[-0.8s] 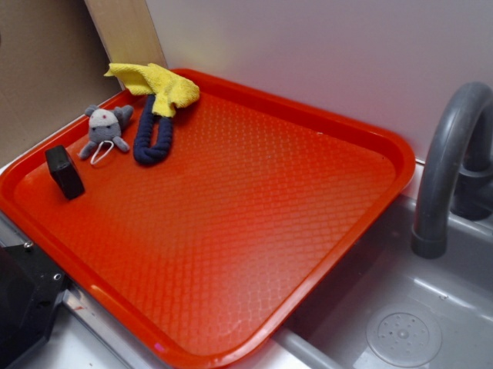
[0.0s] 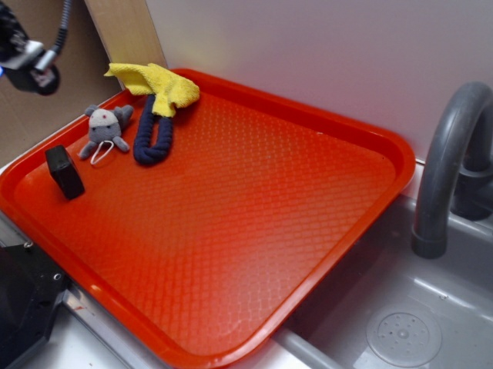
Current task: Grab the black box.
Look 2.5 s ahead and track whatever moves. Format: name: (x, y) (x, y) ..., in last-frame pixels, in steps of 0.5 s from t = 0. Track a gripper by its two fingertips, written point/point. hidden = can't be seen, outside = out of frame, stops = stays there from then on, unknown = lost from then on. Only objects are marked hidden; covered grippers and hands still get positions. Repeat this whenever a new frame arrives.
black box: (65, 172) (65, 172) (65, 172) (80, 165) (80, 146) (76, 68)
robot's right gripper: outside/(36, 84) (9, 142)/(62, 128) (10, 144)/(63, 129) (71, 188)/(115, 177) (81, 169)/(114, 167) (105, 64)/(133, 77)

